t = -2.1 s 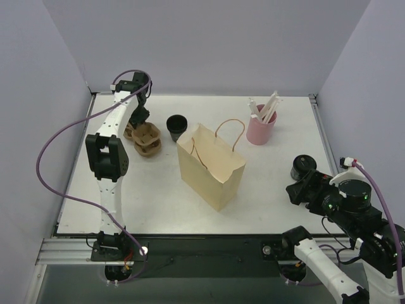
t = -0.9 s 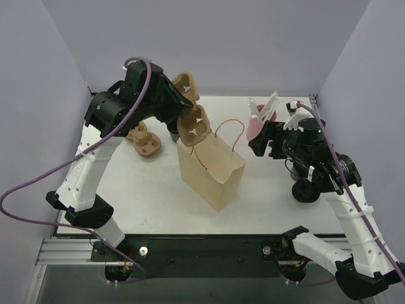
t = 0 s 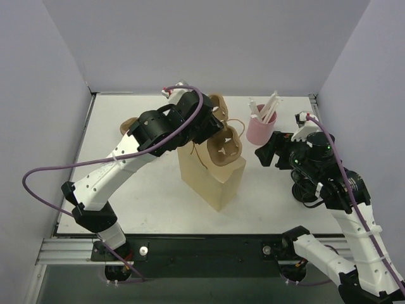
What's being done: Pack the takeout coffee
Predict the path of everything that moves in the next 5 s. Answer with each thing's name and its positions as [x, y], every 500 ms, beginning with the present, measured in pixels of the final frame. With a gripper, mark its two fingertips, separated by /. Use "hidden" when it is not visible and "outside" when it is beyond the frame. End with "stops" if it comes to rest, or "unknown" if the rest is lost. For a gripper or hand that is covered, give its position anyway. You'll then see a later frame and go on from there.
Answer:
brown pulp cup carrier: [221, 131] [214, 135] [209, 141] [207, 144] [206, 143] [208, 140] [216, 140] [217, 146] [219, 149] [219, 147] [219, 145]
paper bag with handles: [211, 167] [211, 167] [210, 167] [209, 168] [209, 169] [211, 168] [218, 165] [219, 164] [223, 164] stops
robot's left gripper: [212, 131]/[221, 124] [204, 135]/[213, 128] [198, 143]/[208, 137] [198, 144]/[207, 138] [197, 144]/[206, 137] [200, 136]/[209, 129] [209, 137]/[218, 131] [206, 143]/[216, 138] [211, 148]/[221, 144] [213, 148]/[223, 143] [210, 144]/[220, 139]
robot's right gripper: [257, 151]/[275, 151] [246, 138]/[264, 138] [231, 126]/[250, 124] [223, 137]/[235, 134] [220, 148]/[223, 147] [228, 148]/[228, 148] [234, 149]/[234, 149] [235, 149]/[235, 149] stops

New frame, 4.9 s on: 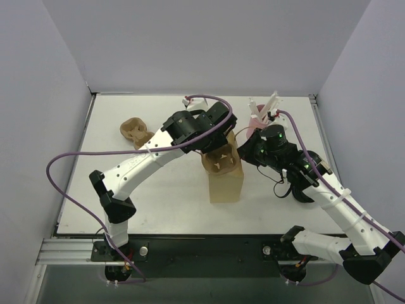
brown pulp cup carrier: [219, 146] [219, 144] [220, 142] [219, 143] [218, 153] [219, 157] [220, 159] [220, 161] [219, 162] [215, 164] [213, 165]
paper bag with handles: [224, 163] [224, 163] [225, 163] [224, 163] [221, 165] [220, 165] [221, 165] [221, 164] [221, 164] [219, 164] [215, 163]
robot's left gripper: [211, 145]/[221, 140] [212, 143]/[222, 138] [213, 141]/[222, 136] [214, 137]/[224, 132] [210, 151]/[220, 147] [212, 154]/[222, 150] [211, 159]/[220, 156] [212, 162]/[222, 159] [212, 154]/[228, 149] [212, 145]/[230, 141] [217, 130]/[234, 125]

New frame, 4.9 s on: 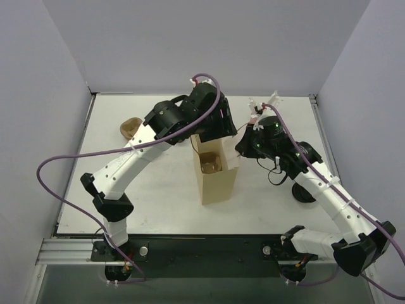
brown pulp cup carrier: [213, 165] [210, 166] [208, 167] [208, 167] [208, 170] hidden hidden hidden [211, 165] [212, 173] [214, 174]
paper bag with handles: [216, 163] [212, 162] [209, 162] [208, 162] [208, 164] [209, 164] [210, 163] [210, 160] [212, 160] [216, 173] [220, 175]
robot's left gripper: [218, 136]/[235, 131] [176, 106]/[191, 101] [180, 116]/[195, 119] [188, 123]/[194, 125] [188, 134]/[188, 134] [183, 137]/[183, 137] [174, 134]/[187, 131] [165, 129]/[186, 127] [173, 132]/[191, 134] [163, 141]/[181, 143] [170, 157]/[185, 158]
robot's right gripper: [237, 148]/[237, 148] [225, 142]/[229, 141] [233, 146]/[247, 149] [245, 162]/[260, 166] [252, 148]/[267, 152] [257, 149]/[273, 153] [239, 162]/[252, 166] [243, 155]/[243, 155] [245, 153]/[245, 153] [247, 155]/[247, 155] [251, 152]/[251, 152]

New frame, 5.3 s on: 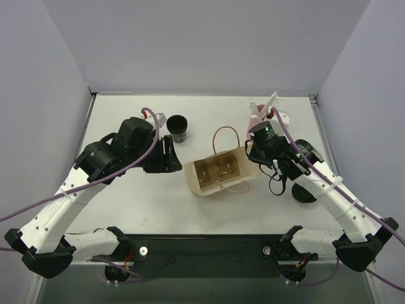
robot's left gripper: [168, 167]/[182, 167] [183, 175]/[198, 175] [190, 169]/[190, 169] [190, 168]/[190, 168] [193, 175]/[193, 175] [192, 180]/[192, 180] [193, 181]/[193, 181] [192, 179]/[192, 179] stops
robot's right gripper: [253, 153]/[253, 153] [252, 155]/[252, 155] [252, 156]/[253, 156] [255, 151]/[271, 153] [296, 150]/[317, 161] [302, 157]/[320, 168] [297, 157]/[314, 166] [298, 160]/[314, 168] [296, 157]/[315, 166] stops

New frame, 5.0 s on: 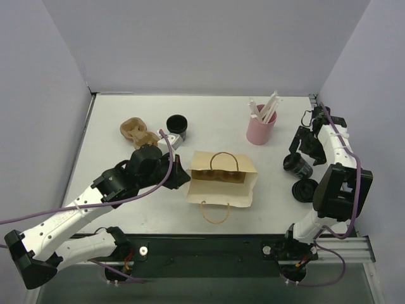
paper bag with handles: [221, 179] [221, 179] [219, 180] [216, 181] [215, 180] [214, 177] [214, 179] stops
black lidded coffee cup: [297, 166] [301, 163] [299, 164] [296, 165] [279, 163] [260, 164] [265, 166] [266, 167] stops
robot's left gripper: [190, 177]/[190, 177] [190, 177]/[190, 177] [187, 177]/[187, 177] [184, 174]/[184, 174] [182, 173]/[182, 173] [183, 170]/[183, 170] [181, 170]/[181, 170] stops
robot's right gripper: [294, 156]/[313, 164] [295, 151]/[312, 158] [290, 153]/[303, 156] [296, 157]/[301, 157] [281, 148]/[285, 150] [263, 158]/[265, 160] [272, 162]/[278, 168] [275, 153]/[292, 160] [261, 163]/[282, 162] [260, 166]/[280, 162] [261, 165]/[278, 162]

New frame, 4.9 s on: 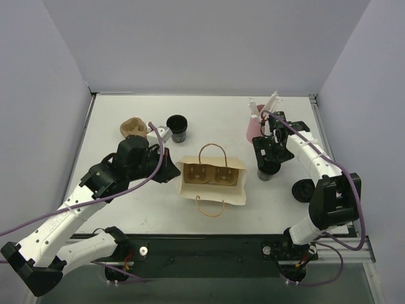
paper bag with handles: [212, 180] [212, 180] [213, 179] [216, 172] [216, 172] [218, 175] [220, 175] [220, 174] [218, 174] [216, 174] [212, 171]
black lidded coffee cup: [268, 168] [269, 167] [271, 135] [244, 149] [214, 174] hidden hidden hidden hidden hidden hidden
robot's left gripper: [180, 172]/[180, 172] [180, 172]/[180, 172] [181, 171]/[181, 171] [183, 168]/[183, 168] [186, 172]/[186, 172] [186, 172]/[186, 172] [191, 174]/[191, 174] [193, 177]/[193, 177] [193, 179]/[193, 179] [192, 180]/[192, 180] [182, 179]/[189, 181]
robot's right gripper: [261, 165]/[278, 162] [262, 164]/[278, 162] [264, 135]/[283, 132] [246, 157]/[261, 144] [217, 182]/[228, 165] [218, 182]/[224, 164] [224, 181]/[229, 165] [230, 180]/[234, 163] [228, 177]/[231, 161] [225, 175]/[227, 159] [222, 176]/[224, 160]

